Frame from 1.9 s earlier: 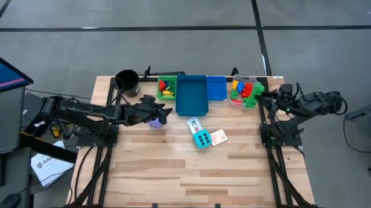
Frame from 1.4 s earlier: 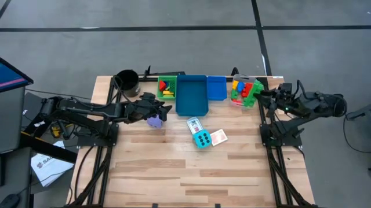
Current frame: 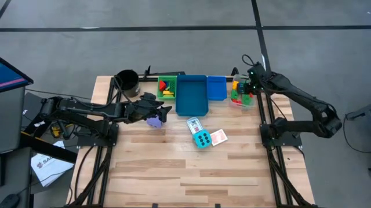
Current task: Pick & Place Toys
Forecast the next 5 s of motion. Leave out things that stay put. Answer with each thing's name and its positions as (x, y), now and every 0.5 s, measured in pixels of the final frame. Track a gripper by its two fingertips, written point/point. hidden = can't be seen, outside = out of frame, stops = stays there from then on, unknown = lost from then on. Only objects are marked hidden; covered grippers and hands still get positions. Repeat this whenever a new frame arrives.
robot's left gripper: (164, 102)/(172, 107) (164, 102)/(172, 107) (164, 102)/(172, 107) (168, 109)/(174, 114) (169, 114)/(174, 119) (169, 115)/(174, 120) (169, 114)/(174, 118) (168, 111)/(174, 115) stops
robot's right gripper: (244, 90)/(248, 90) (241, 92)/(250, 92) (232, 92)/(239, 88) (221, 124)/(224, 115) (212, 145)/(212, 135) (201, 138)/(203, 128) (212, 146)/(208, 133) (212, 146)/(208, 130) (207, 146)/(203, 131) (207, 149)/(202, 135) (207, 142)/(203, 128)

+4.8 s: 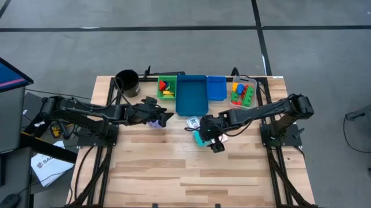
large turquoise die: (202, 138) (202, 137) (205, 145) (205, 145) (205, 145) (205, 145) (205, 145) (206, 148) (208, 152) stops
robot's right gripper: (207, 146)/(203, 132) (206, 140)/(202, 126) (210, 149)/(205, 135) (209, 149)/(205, 136) (209, 149)/(205, 136) (208, 150)/(205, 137) (208, 152)/(205, 139) (210, 154)/(206, 142) (211, 155)/(207, 143) (210, 154)/(207, 143) (213, 157)/(209, 144)

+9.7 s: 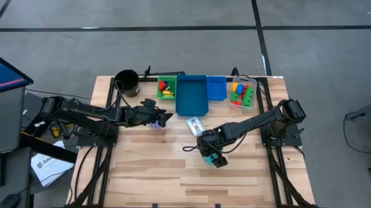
large turquoise die: (211, 154) (211, 153) (210, 152) (209, 151) (207, 148) (199, 127) (192, 103) (195, 86) (196, 81) (195, 88) (195, 90)
robot's right gripper: (212, 162)/(206, 147) (212, 160)/(206, 146) (210, 157)/(204, 143) (210, 157)/(205, 142) (208, 154)/(204, 141) (201, 142)/(199, 129) (189, 102)/(193, 88) (196, 76)/(203, 66) (192, 83)/(199, 71) (190, 90)/(198, 80) (190, 91)/(198, 81)

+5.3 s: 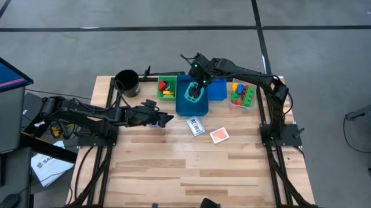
large turquoise die: (194, 92) (193, 87) (195, 90) (194, 91) (190, 89) (187, 90) (183, 90) (184, 93) stops
robot's right gripper: (189, 94)/(196, 84) (189, 89)/(195, 77) (186, 92)/(191, 79) (190, 93)/(197, 83) (186, 90)/(193, 80) (183, 94)/(190, 84) (180, 92)/(185, 81) (184, 100)/(189, 90) (188, 95)/(193, 85) (194, 99)/(199, 88) (191, 106)/(197, 96)

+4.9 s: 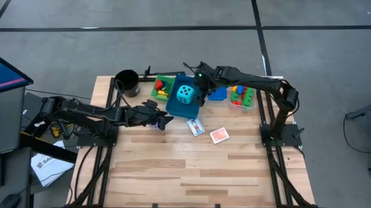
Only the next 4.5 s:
robot's left gripper: (168, 113)/(173, 117) (168, 110)/(173, 118) (167, 105)/(173, 111) (167, 104)/(173, 110) (167, 104)/(173, 110) (167, 104)/(173, 110) (167, 104)/(173, 110) (167, 105)/(173, 110) (166, 106)/(172, 113) (151, 106)/(156, 113)
robot's right gripper: (193, 102)/(199, 91) (184, 126)/(193, 115) (183, 122)/(190, 116) (186, 119)/(187, 118) (187, 118)/(187, 118) (191, 123)/(191, 123) (197, 116)/(197, 116) (195, 124)/(195, 124) (191, 135)/(191, 135) (186, 137)/(186, 137)

